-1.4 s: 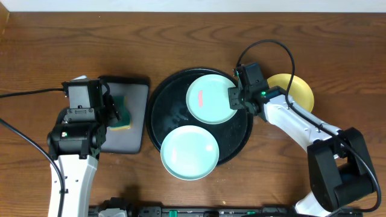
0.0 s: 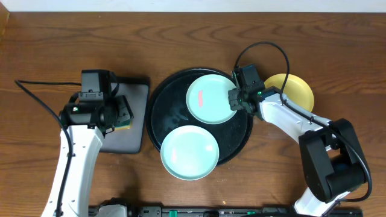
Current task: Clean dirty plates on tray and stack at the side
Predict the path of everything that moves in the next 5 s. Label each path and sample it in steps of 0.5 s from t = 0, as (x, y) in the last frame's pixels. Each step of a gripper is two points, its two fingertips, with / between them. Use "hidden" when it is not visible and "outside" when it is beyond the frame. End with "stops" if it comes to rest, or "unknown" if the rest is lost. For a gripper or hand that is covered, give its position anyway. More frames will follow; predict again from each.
green and yellow sponge: (120, 113) (120, 113) (120, 113) (120, 113) (120, 113) (120, 113) (120, 113) (120, 113) (118, 113) (115, 107) (112, 101)
robot's left gripper: (109, 113)/(128, 109) (110, 113)/(128, 109) (109, 113)/(129, 109) (109, 113)/(129, 108) (113, 108)/(131, 104) (113, 112)/(130, 108) (112, 115)/(128, 111) (114, 116)/(128, 113) (116, 117)/(126, 114) (119, 111)/(121, 111) (111, 97)/(113, 96)
robot's right gripper: (235, 96)/(240, 96) (237, 96)/(239, 96) (238, 97)/(238, 97) (231, 98)/(237, 98) (229, 99)/(238, 98) stops

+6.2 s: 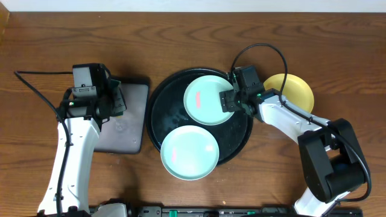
green and yellow sponge: (113, 99) (116, 99) (116, 99) (116, 99) (116, 97) (115, 93) (111, 83) (115, 78) (144, 87) (171, 93) (181, 90)
mint green plate: (209, 100) (209, 100) (209, 100) (209, 100) (206, 101) (205, 101) (204, 102) (204, 102) (202, 102) stops
robot's left gripper: (116, 99)/(117, 98) (119, 99)/(121, 99) (119, 99)/(121, 99) (119, 99)/(121, 99) (119, 98)/(121, 97) (118, 94)/(120, 94) (114, 84)/(116, 83) (112, 72)/(114, 72) (149, 85)/(151, 85) (173, 93)/(174, 93) (182, 88)/(184, 88)
robot's right gripper: (222, 99)/(242, 95) (222, 99)/(241, 95) (229, 97)/(236, 96) (231, 98)/(235, 97) (228, 99)/(234, 98) (231, 98)/(231, 98) (230, 97)/(230, 97) (230, 96)/(230, 96) (227, 97)/(227, 97) stops

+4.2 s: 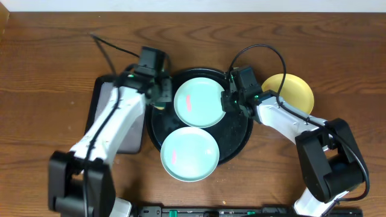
green and yellow sponge: (160, 94) (178, 92) (183, 89) (186, 94) (187, 97) (189, 96) (191, 95) (191, 100) (196, 106) (203, 107) (198, 103)
robot's left gripper: (162, 92)/(164, 92) (178, 91)/(180, 91) (184, 88)/(186, 88) (187, 94)/(189, 94) (188, 99)/(190, 99) (203, 98)/(205, 98) (207, 85)/(208, 85) (192, 101)/(194, 101) (197, 107)/(199, 107) (209, 110)/(210, 110) (201, 93)/(203, 93)

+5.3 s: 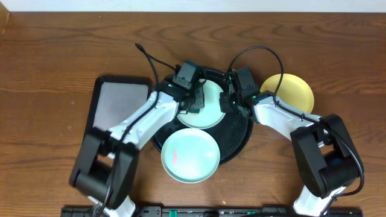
green and yellow sponge: (194, 99) (201, 103) (200, 97) (181, 96) (132, 113) (108, 120) (108, 121) stops
mint green plate: (201, 104) (201, 104) (200, 104) (200, 104) (200, 104) (194, 103) (172, 99) (150, 95) (130, 87) (117, 70) (104, 66)
robot's left gripper: (195, 99)/(197, 99) (200, 106)/(202, 106) (214, 106)/(215, 106) (181, 96)/(183, 96) (126, 110)/(128, 110) (102, 122)/(104, 121) stops
robot's right gripper: (224, 99)/(224, 99) (224, 99)/(224, 99) (224, 99)/(224, 99) (223, 99)/(225, 99) (222, 101)/(227, 100) (224, 101)/(224, 101) (222, 92)/(222, 92) (191, 78)/(191, 78) (159, 88)/(159, 88) (146, 66)/(146, 66) (129, 59)/(129, 59)

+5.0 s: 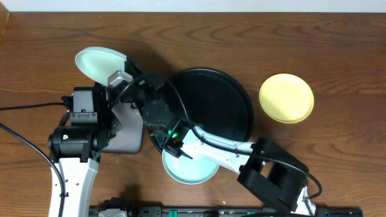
mint green plate: (104, 67) (108, 65) (115, 75) (136, 82) (200, 78) (264, 81) (285, 88) (285, 96) stops
robot's right gripper: (130, 59)/(130, 59) (130, 58)/(130, 58) (136, 64)/(136, 64) (152, 71)/(152, 71) (229, 64)/(229, 64) (302, 79)/(302, 79) (322, 92)/(322, 92) (299, 97)/(315, 104) (244, 110)/(258, 112) (218, 138)/(231, 134) (218, 149)/(219, 149)

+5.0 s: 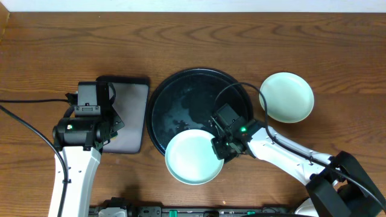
green and yellow sponge: (109, 124) (109, 124) (109, 123) (110, 119) (122, 106) (148, 99) (171, 103) (176, 102) (180, 102) (185, 102) (188, 104)
mint green plate: (194, 157) (194, 119) (201, 107) (200, 111) (200, 112) (200, 112) (201, 112) (203, 111) stops
robot's left gripper: (105, 122)/(107, 121) (105, 122)/(107, 121) (105, 121)/(107, 121) (106, 117)/(108, 117) (120, 105)/(122, 105) (159, 103)/(161, 103) (174, 104)/(176, 105) (178, 103)/(179, 103) (184, 101)/(186, 101) (187, 102)/(189, 103) (193, 104)/(195, 104)
robot's right gripper: (218, 149)/(219, 149) (219, 108)/(219, 108) (226, 100)/(226, 100) (219, 107)/(228, 105) (224, 102)/(236, 100) (227, 105)/(236, 104) (226, 108)/(227, 108) (227, 105)/(227, 105) (230, 104)/(230, 104) stops

